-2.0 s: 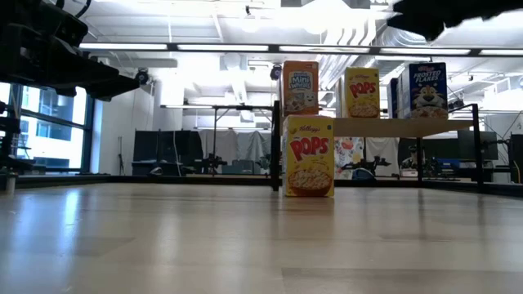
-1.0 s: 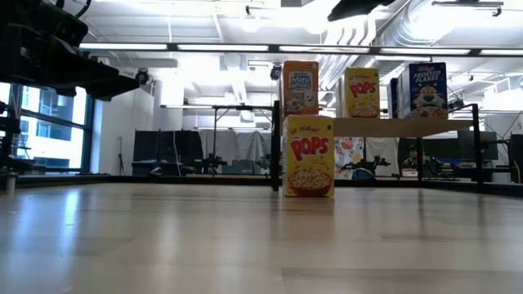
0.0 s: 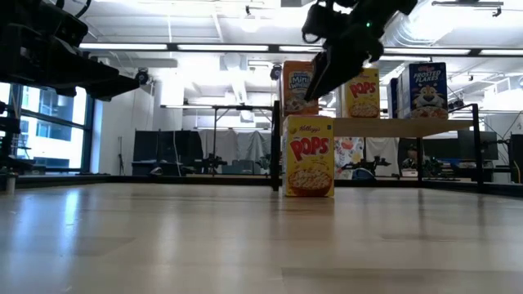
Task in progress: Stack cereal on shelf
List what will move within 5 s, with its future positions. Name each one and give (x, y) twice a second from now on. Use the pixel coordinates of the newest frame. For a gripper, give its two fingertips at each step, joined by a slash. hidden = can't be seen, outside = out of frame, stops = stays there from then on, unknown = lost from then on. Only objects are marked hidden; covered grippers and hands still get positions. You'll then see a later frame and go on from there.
yellow Corn Pops cereal box: (309, 156) (309, 156) (309, 156) (308, 156) (314, 133) (319, 110) (335, 88) (359, 68) (377, 53) (374, 65) (369, 78)
robot's right gripper: (313, 96)/(307, 98) (309, 116)/(302, 117) (311, 128)/(305, 128) (312, 129)/(308, 129) (317, 119)/(313, 120) (319, 82)/(314, 86) (338, 52)/(332, 58) (374, 27)/(368, 31) (382, 34)/(377, 37) (379, 44)/(374, 47) (372, 62)/(368, 63)

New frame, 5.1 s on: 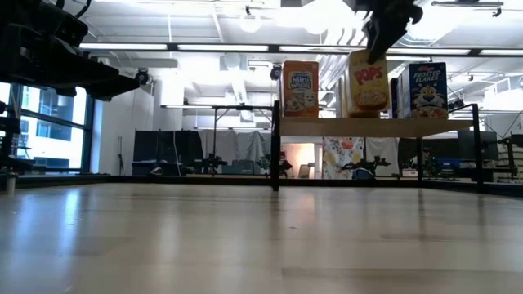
yellow Corn Pops cereal box: (368, 81) (366, 87) (366, 90) stops
robot's right gripper: (370, 63)/(366, 65) (367, 70)/(363, 71) (368, 71)/(363, 72) (368, 72)/(363, 72) (369, 63)/(364, 62) (379, 26)/(374, 32) (387, 10)/(379, 22) (392, 33)/(383, 45) (397, 69)/(388, 81) (399, 81)/(390, 93) (400, 96)/(392, 104)

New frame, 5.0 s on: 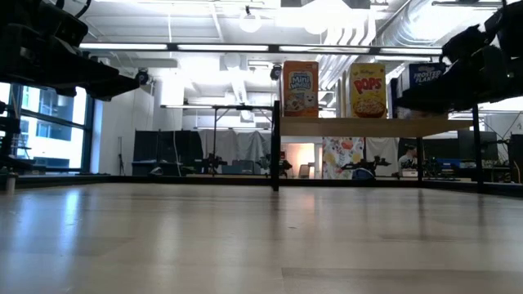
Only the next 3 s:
robot's right gripper: (400, 96)/(392, 104) (406, 83)/(395, 88) stops

